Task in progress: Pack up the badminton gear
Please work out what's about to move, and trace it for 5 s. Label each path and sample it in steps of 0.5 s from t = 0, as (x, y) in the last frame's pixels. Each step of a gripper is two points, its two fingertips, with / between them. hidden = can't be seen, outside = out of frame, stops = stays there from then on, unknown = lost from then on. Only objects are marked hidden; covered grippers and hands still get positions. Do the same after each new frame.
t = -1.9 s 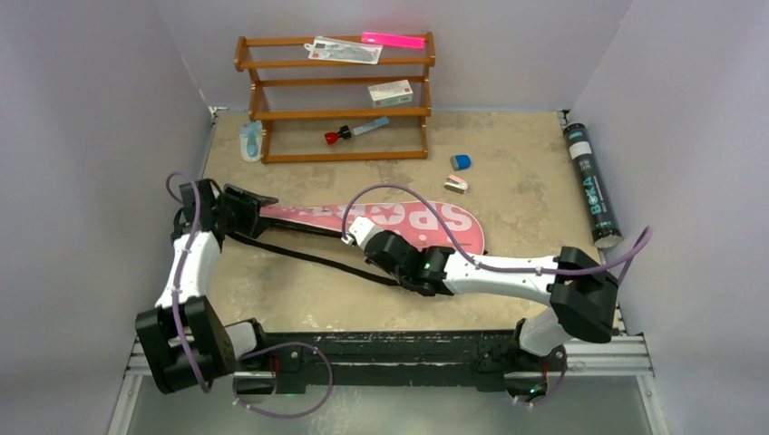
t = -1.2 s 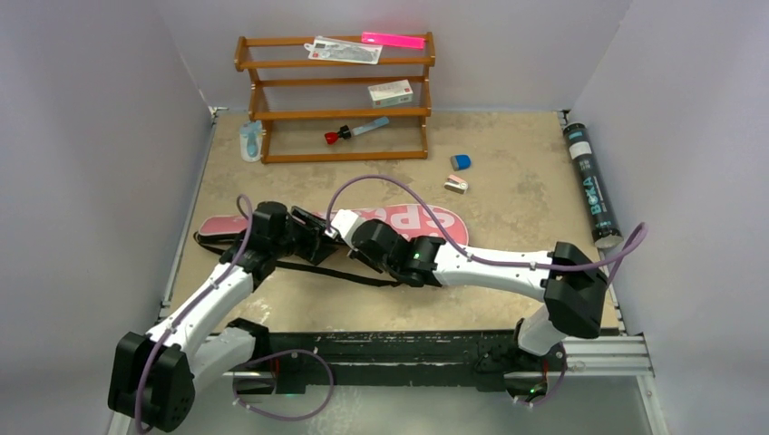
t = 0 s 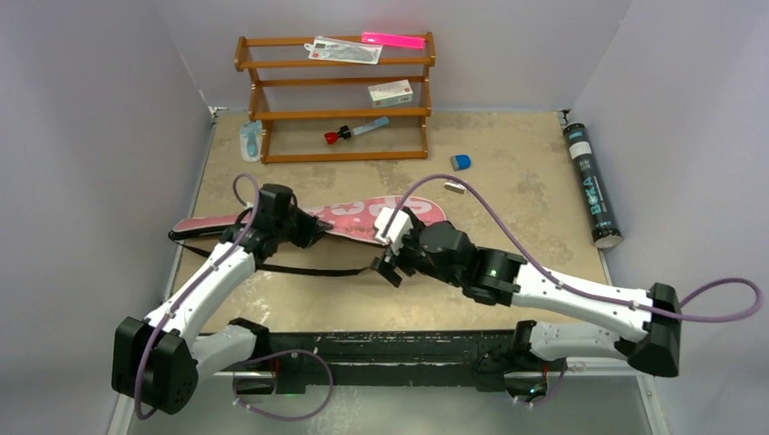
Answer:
pink racket bag: (335, 222) (328, 229) (328, 232) (328, 234) (327, 238) (320, 238) (317, 238) (320, 236) (328, 227) stops
robot's left gripper: (328, 228)/(329, 226) (322, 229)/(324, 228) (324, 232)/(325, 230) (326, 232)/(327, 231) (316, 216)/(328, 212) (343, 248)/(344, 249) (345, 243)/(345, 244) (367, 251)/(368, 252) (372, 243)/(377, 250) (378, 248)/(383, 258) (375, 245)/(379, 251)
robot's right gripper: (372, 262)/(389, 230) (395, 278)/(405, 243) (398, 285)/(400, 262) (401, 268)/(401, 267) (410, 265)/(410, 265) (411, 261)/(411, 261) (412, 258)/(412, 258) (414, 255)/(414, 255) (416, 250)/(416, 250) stops

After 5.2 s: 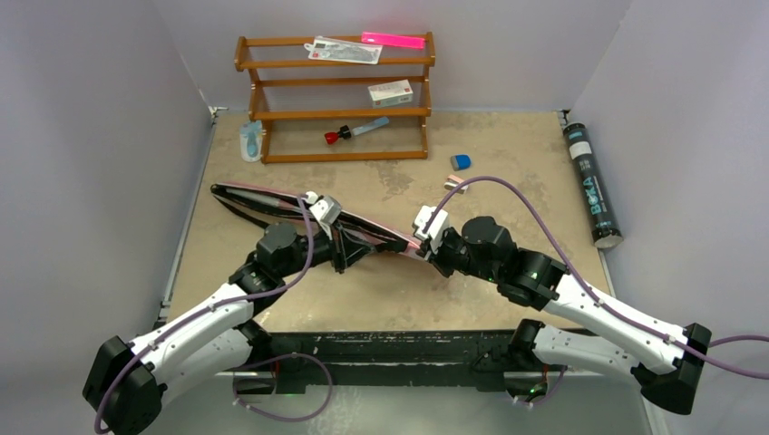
pink racket bag: (332, 224) (333, 224) (332, 221) (331, 221) (330, 220) (331, 219) (334, 218) (337, 217) (340, 218) (352, 220) (379, 228)
robot's left gripper: (374, 246)/(375, 247) (363, 234)/(364, 235) (390, 251)/(391, 253) (397, 251)/(398, 258) (404, 246)/(406, 254) (407, 242)/(408, 246) (404, 239)/(405, 240) (390, 231)/(391, 232) (370, 222)/(372, 223) (325, 210)/(327, 210) (296, 197)/(298, 197)
robot's right gripper: (417, 249)/(417, 249) (418, 249)/(418, 249) (416, 248)/(416, 248) (413, 248)/(413, 248) (412, 247)/(412, 247) (411, 244)/(411, 244) (413, 242)/(413, 242) (415, 241)/(415, 241) (415, 241)/(415, 241) (429, 236)/(429, 236) (461, 240)/(461, 240)

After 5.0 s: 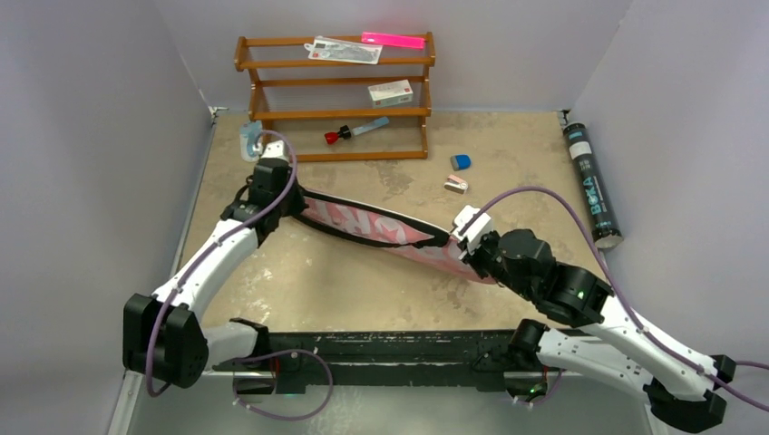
pink racket bag: (379, 228) (383, 226) (379, 223) (376, 221) (378, 211) stops
robot's left gripper: (300, 199)/(302, 198) (275, 194)/(276, 194) (262, 197)/(263, 197) (250, 192)/(265, 182) (239, 164)/(263, 149) (248, 188)/(275, 178) (246, 192)/(275, 186) (249, 226)/(275, 215) (249, 220)/(278, 213) (252, 211)/(282, 209) (263, 200)/(294, 201)
robot's right gripper: (459, 241)/(459, 241) (485, 224)/(485, 224) (499, 226)/(499, 226) (472, 231)/(472, 231) (437, 183)/(465, 172) (454, 179)/(493, 174) (489, 204)/(523, 211) (491, 210)/(524, 213) (493, 204)/(526, 206) stops

